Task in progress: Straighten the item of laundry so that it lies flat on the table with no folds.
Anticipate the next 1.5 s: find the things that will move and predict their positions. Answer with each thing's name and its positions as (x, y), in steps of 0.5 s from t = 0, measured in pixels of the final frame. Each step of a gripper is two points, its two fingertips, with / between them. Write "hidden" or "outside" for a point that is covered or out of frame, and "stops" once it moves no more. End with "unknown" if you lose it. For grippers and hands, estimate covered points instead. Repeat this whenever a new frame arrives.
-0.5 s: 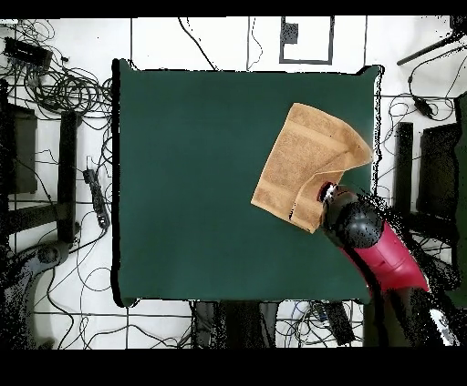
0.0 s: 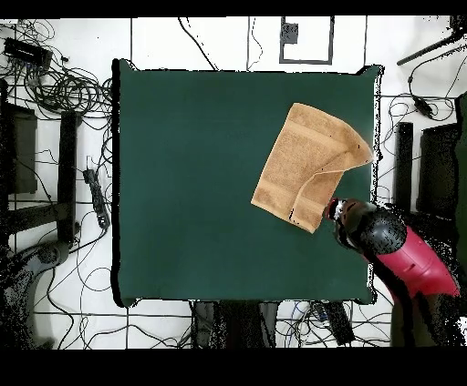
gripper: (336, 206)/(351, 211) (346, 213)/(361, 217) (348, 211)/(363, 216) (344, 208)/(359, 212)

